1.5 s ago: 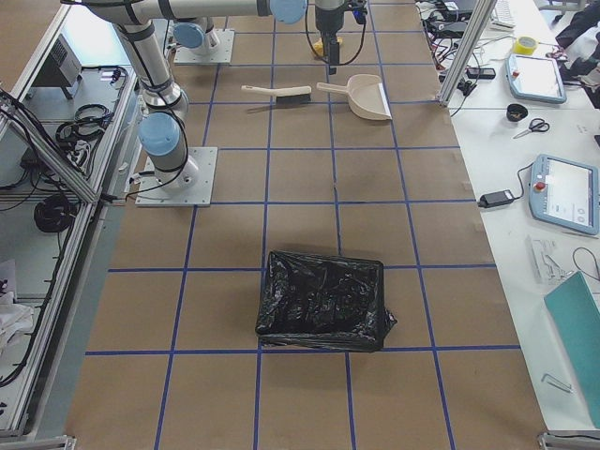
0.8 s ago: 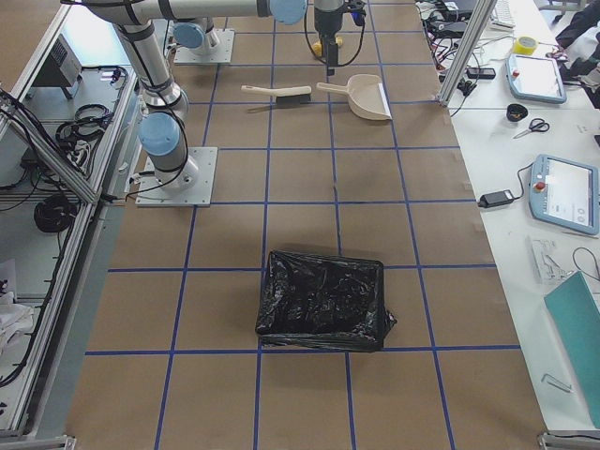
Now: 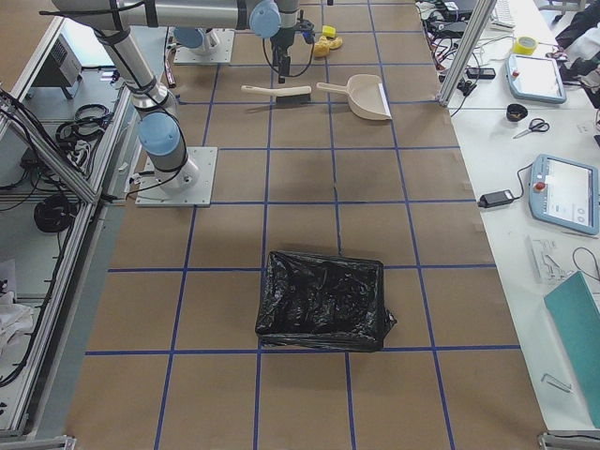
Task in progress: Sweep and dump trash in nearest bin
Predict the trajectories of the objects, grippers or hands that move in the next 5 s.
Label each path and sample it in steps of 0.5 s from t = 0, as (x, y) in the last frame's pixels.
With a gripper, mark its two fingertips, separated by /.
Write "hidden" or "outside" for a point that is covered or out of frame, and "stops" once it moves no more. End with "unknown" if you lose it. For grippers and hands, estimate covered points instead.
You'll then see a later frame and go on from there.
cream hand brush with black bristles: (282, 94) (282, 94) (282, 94) (282, 94) (282, 94) (282, 94) (282, 91) (283, 89) (290, 88) (298, 87) (303, 94)
beige dustpan: (364, 96) (364, 96) (364, 96) (364, 96) (364, 96) (364, 96) (366, 92) (368, 87) (364, 55) (360, 22) (343, 6)
robot's left gripper: outside/(331, 10) (342, 27)/(341, 38) (340, 57)/(338, 69) (337, 78)/(335, 92) (336, 84)/(334, 96) (336, 87)/(334, 96) (333, 90)/(332, 95) (340, 78)/(339, 83) (354, 38)/(351, 42) (343, 3)/(338, 6) outside
robot's right gripper: (273, 67)/(278, 83) (255, 76)/(258, 90) (245, 82)/(248, 97) (246, 82)/(249, 96) (247, 82)/(251, 95) (248, 85)/(251, 96) (249, 86)/(252, 95) (249, 89)/(250, 93) (252, 86)/(253, 90) (262, 82)/(263, 87) (270, 86)/(269, 90)

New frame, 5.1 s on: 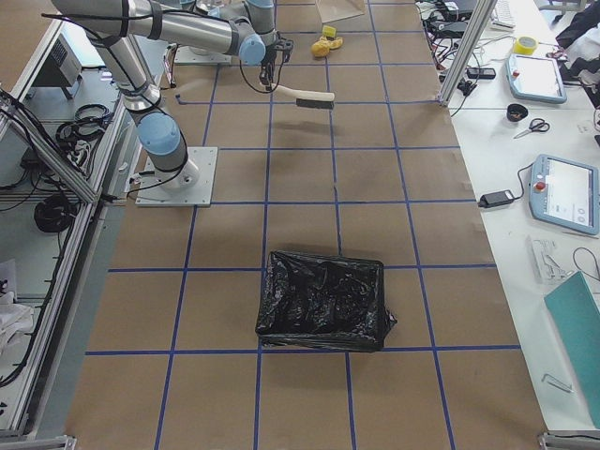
cream hand brush with black bristles: (304, 96) (307, 82) (306, 69) (300, 60) (295, 52) (298, 49) (301, 46) (304, 43) (306, 41) (308, 39) (310, 34)
beige dustpan: (337, 3) (330, 5) (324, 7) (324, 10) stops
golden croissant: (331, 42) (331, 42) (331, 42) (331, 42) (331, 42) (331, 42) (331, 42) (331, 41) (329, 37) (328, 33) (323, 27)
yellow-orange potato-like lump: (320, 50) (320, 50) (320, 50) (320, 50) (320, 50) (322, 49) (324, 48) (327, 47) (332, 41) (337, 35) (337, 31)
robot's right gripper: (270, 86)/(269, 91) (274, 74)/(272, 78) (280, 53)/(277, 57) (272, 39)/(268, 42) (273, 34)/(269, 37) (274, 35)/(271, 38) (276, 30)/(273, 33) (279, 30)/(276, 34) (279, 31)/(277, 35) (280, 31)/(279, 34) (283, 30)/(282, 35)

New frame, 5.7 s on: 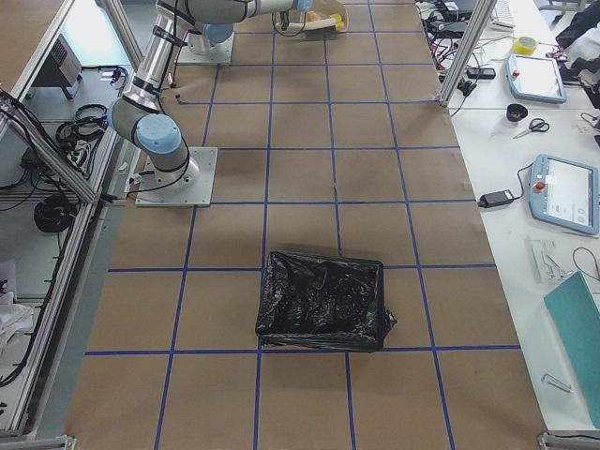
cream hand brush with black bristles: (312, 27) (311, 19) (312, 17) (318, 28) (324, 38) (321, 54) (309, 76) (299, 90) (293, 91) (288, 92) (285, 92)
robot's right gripper: (283, 27)/(284, 32) (284, 20)/(285, 25) (283, 17)/(285, 21) (291, 19)/(293, 24) (296, 35)/(296, 39) (280, 54)/(279, 59) (274, 74)/(273, 78) (267, 84)/(266, 88) (260, 83)/(260, 87) (253, 85)/(252, 89) (253, 84)/(253, 88)

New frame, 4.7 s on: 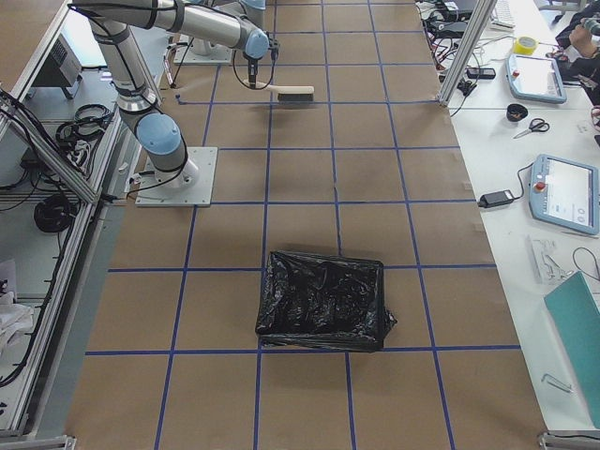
robot's right gripper: (253, 84)/(252, 88) (253, 84)/(253, 88) (252, 86)/(252, 91) (251, 88)/(251, 92) (251, 89)/(251, 93) (252, 88)/(252, 95) (255, 82)/(256, 94) (280, 56)/(284, 69) (307, 41)/(315, 54) (318, 56)/(326, 72) (319, 60)/(326, 76)

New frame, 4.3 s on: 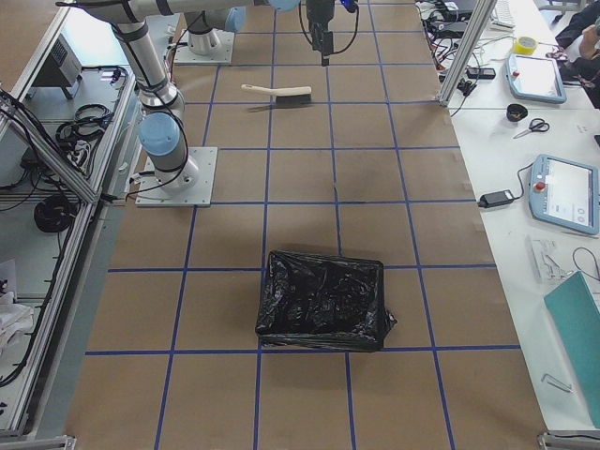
beige dustpan: hidden hidden hidden hidden hidden hidden hidden hidden hidden (365, 54) (365, 72)
robot's left gripper: outside outside outside outside outside outside outside outside (335, 18)/(334, 23) (339, 54)/(338, 59) (338, 77)/(337, 82)
robot's right gripper: (316, 49)/(325, 64) (319, 60)/(326, 76) (319, 60)/(324, 76) (320, 54)/(320, 72) stops

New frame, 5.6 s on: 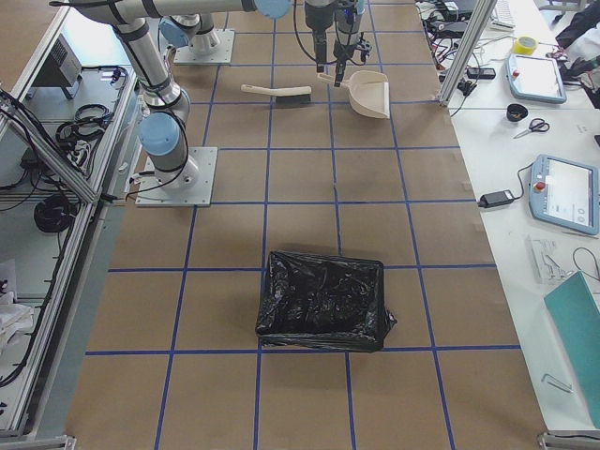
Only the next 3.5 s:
robot's left gripper: (335, 84)/(334, 89) (333, 86)/(332, 91) (331, 87)/(331, 92) (331, 82)/(332, 93) (332, 58)/(333, 71) (338, 18)/(338, 29) outside outside

